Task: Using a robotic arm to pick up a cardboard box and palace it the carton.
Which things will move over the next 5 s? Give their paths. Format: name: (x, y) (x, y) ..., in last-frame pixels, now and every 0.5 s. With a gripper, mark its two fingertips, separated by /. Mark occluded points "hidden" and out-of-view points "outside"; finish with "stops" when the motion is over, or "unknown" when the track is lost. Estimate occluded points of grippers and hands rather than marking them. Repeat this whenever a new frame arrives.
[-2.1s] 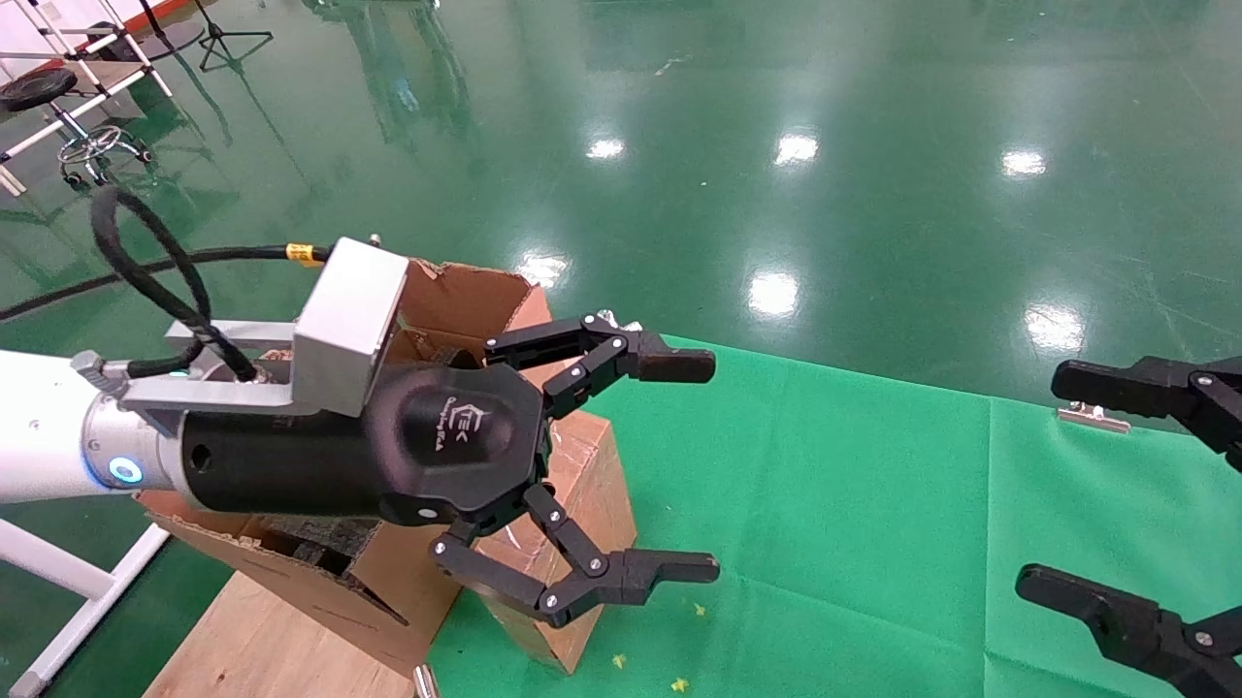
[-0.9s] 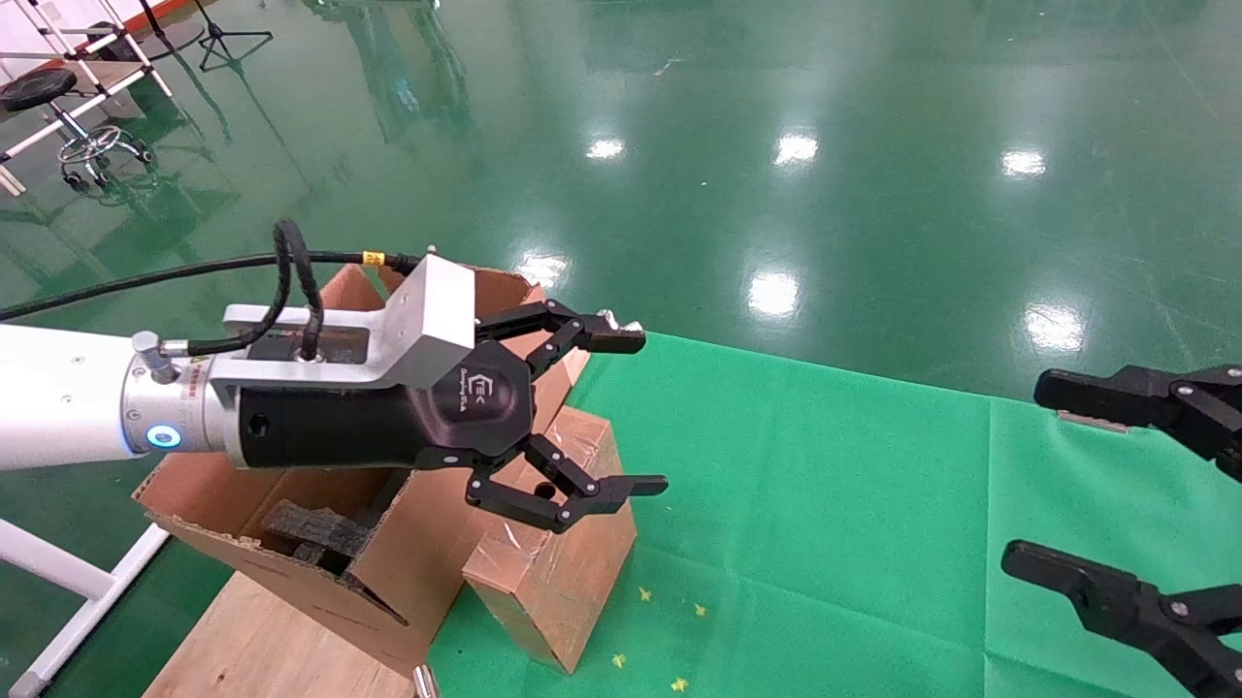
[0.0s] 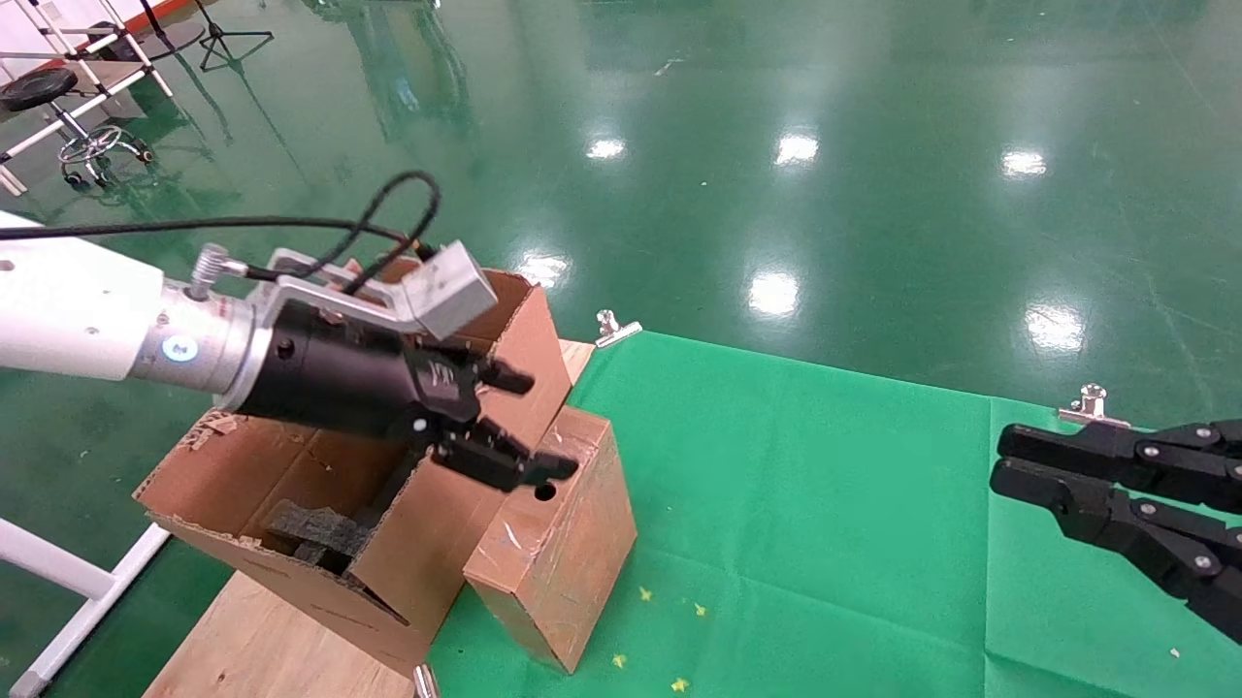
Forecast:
small cardboard box: (553, 537) (553, 537) (553, 537) (566, 540) (564, 539) (555, 537) (557, 539) (557, 543) (559, 477) (352, 290) (303, 365)
robot's left gripper: (573, 468)/(545, 395) (564, 508)/(529, 445) (594, 526)/(558, 460) (601, 564)/(571, 490) (583, 546)/(554, 474) (584, 544)/(558, 470) (585, 541)/(560, 472) (586, 529)/(568, 481) (554, 406)/(546, 383) (363, 223)/(351, 206) (318, 310)/(306, 298)
robot's right gripper: (1216, 563)/(1224, 513) (1216, 543)/(1218, 530) (1216, 542)/(1218, 531) (1216, 542)/(1218, 531) (1216, 542)/(1218, 531) (1217, 542)/(1218, 530) (1217, 558)/(1224, 515) (1230, 611)/outside outside outside outside

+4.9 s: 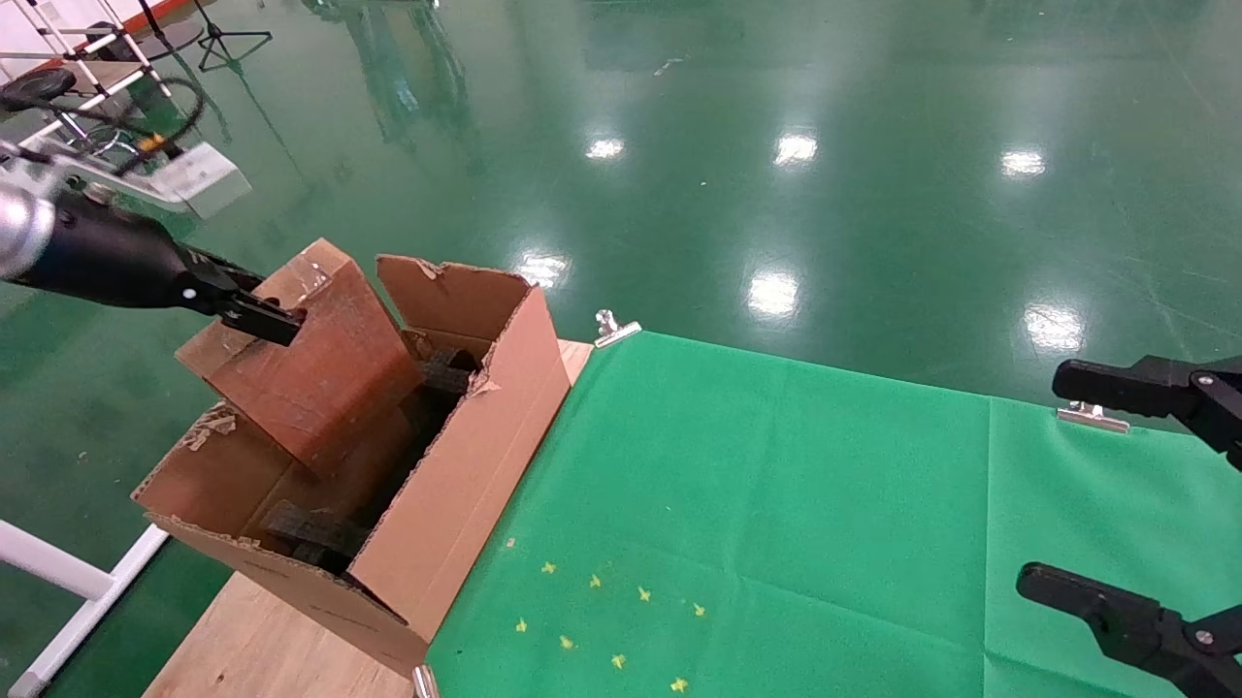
small cardboard box: (303, 357) (307, 397) (305, 419) (320, 446) (334, 452) (336, 452) (384, 483) stops
robot's left gripper: (321, 297)/(309, 285) (298, 341)/(284, 331) (297, 371)/(283, 361) (310, 412)/(297, 403) (330, 425)/(318, 418) (335, 427)/(320, 418) (344, 423)/(315, 405) (392, 339)/(349, 313) (403, 301)/(358, 269) (470, 299)/(430, 260) (556, 313)/(523, 258)

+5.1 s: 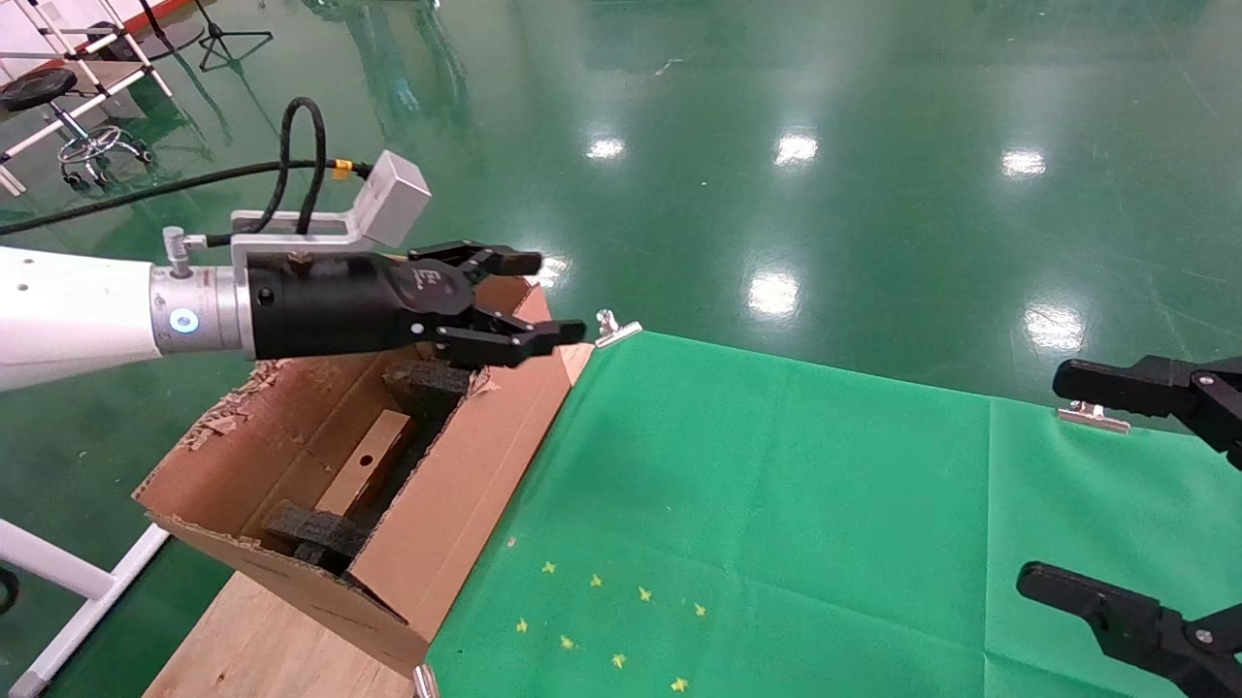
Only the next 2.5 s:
robot's left gripper: (571, 319)/(540, 260) (643, 380)/(622, 287) (691, 526)/(689, 365) (695, 581)/(701, 394) (694, 562)/(697, 384) (694, 557)/(696, 381)

